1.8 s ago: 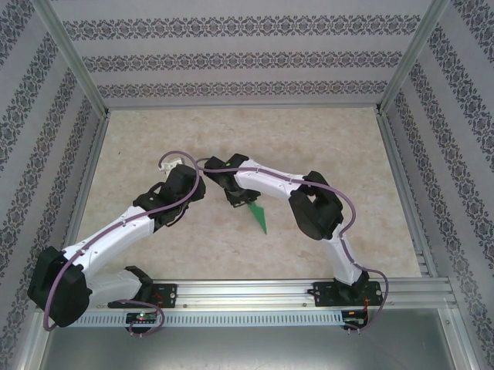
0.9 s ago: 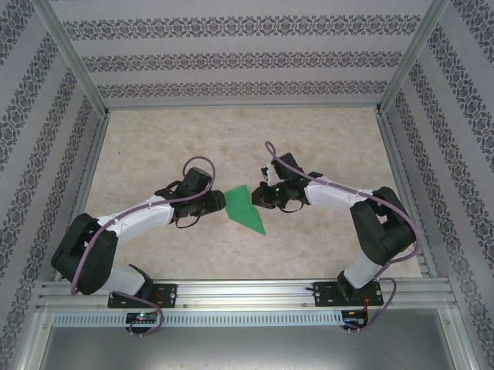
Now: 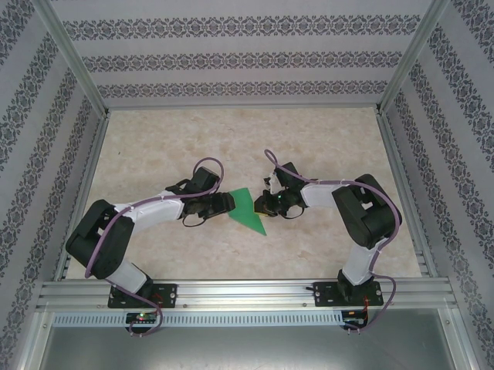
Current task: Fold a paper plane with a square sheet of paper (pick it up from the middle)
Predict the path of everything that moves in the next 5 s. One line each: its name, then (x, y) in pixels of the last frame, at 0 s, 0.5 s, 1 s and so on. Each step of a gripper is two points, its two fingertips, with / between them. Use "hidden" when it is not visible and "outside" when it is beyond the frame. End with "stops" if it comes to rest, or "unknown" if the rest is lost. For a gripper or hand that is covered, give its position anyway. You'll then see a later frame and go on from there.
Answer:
green folded paper: (244, 210) (244, 209) (244, 207) (244, 205) (245, 203) (245, 203) (245, 202) (246, 202) (246, 201) (244, 199) (243, 197)
robot's left gripper: (219, 212)/(232, 207) (225, 211)/(237, 205) (230, 214)/(239, 207) (237, 207)/(240, 206) (240, 198)/(240, 198) (239, 201)/(239, 201) (240, 200)/(241, 200) (240, 201)/(240, 200) (237, 202)/(241, 200) (226, 187)/(237, 181) (225, 190)/(237, 184)
robot's right gripper: (254, 211)/(255, 212) (253, 211)/(255, 212) (253, 210)/(255, 211) (253, 210)/(255, 211) (261, 203)/(266, 205) (248, 223)/(256, 217) (249, 219)/(254, 213) (250, 215)/(253, 212) (251, 215)/(252, 214) stops

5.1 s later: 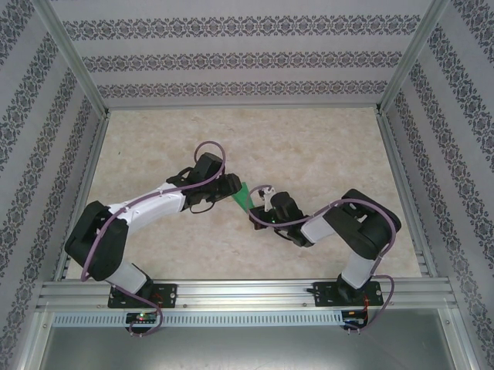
robot's left gripper: (226, 192)/(238, 186) (230, 198)/(241, 192) (235, 197)/(247, 191) (244, 197)/(254, 192) (246, 198)/(257, 193) (247, 198)/(258, 193) (248, 197)/(259, 192) (250, 189)/(262, 185) (251, 194)/(262, 189) (244, 197)/(255, 192) (243, 199)/(254, 194)

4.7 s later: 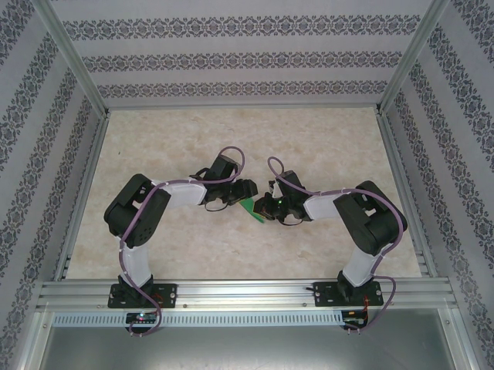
robot's right gripper: (253, 212)/(254, 213) (257, 217)/(259, 218) (259, 219)/(261, 220) (261, 221)/(264, 222) (262, 224)/(264, 224) (263, 223)/(266, 224) (253, 208)/(253, 208) (253, 213)/(253, 213) (254, 216)/(254, 216) (257, 223)/(257, 223) (258, 228)/(258, 228)

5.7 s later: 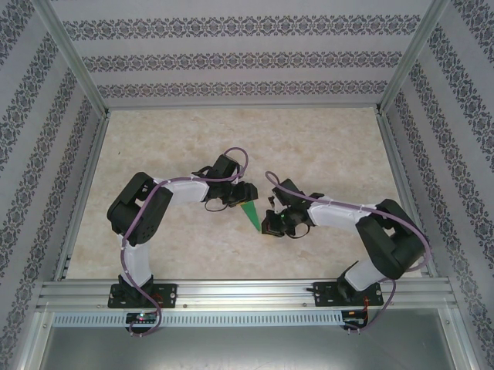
robot's left gripper: (245, 202)/(255, 198) (245, 202)/(255, 198) (245, 202)/(255, 198) (246, 202)/(256, 199) (246, 203)/(256, 199) (246, 203)/(256, 199) (246, 202)/(256, 199) (249, 191)/(258, 188) (249, 201)/(252, 199) stops
robot's right gripper: (262, 234)/(263, 234) (251, 219)/(251, 219) (252, 222)/(252, 222) (255, 227)/(255, 227) (258, 232)/(259, 232) (250, 216)/(250, 216) (253, 221)/(253, 222) stops

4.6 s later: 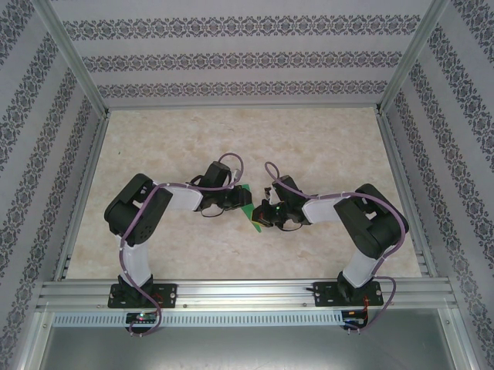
robot's left gripper: (248, 202)/(251, 201) (246, 200)/(250, 198) (240, 192)/(244, 191) (235, 184)/(239, 182) (228, 170)/(233, 168) (242, 202)/(243, 202) (248, 210)/(249, 209) (247, 212)/(249, 212) (245, 211)/(247, 211) (243, 206)/(245, 205) (238, 197)/(241, 196)

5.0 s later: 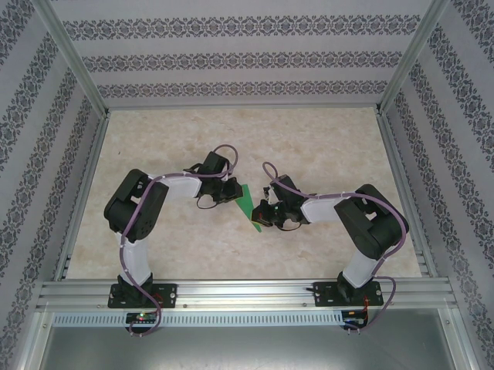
robot's left gripper: (238, 196)/(241, 195) (235, 190)/(238, 189) (229, 183)/(234, 182) (228, 168)/(233, 167) (240, 189)/(244, 188) stops
robot's right gripper: (252, 222)/(252, 222) (251, 221)/(251, 221) (251, 221)/(251, 221) (251, 221)/(251, 221) (251, 220)/(251, 220) (252, 219)/(252, 219) (247, 210)/(247, 210) (242, 210)/(243, 210) (247, 217)/(247, 217) (254, 226)/(254, 226) (263, 231)/(263, 231)

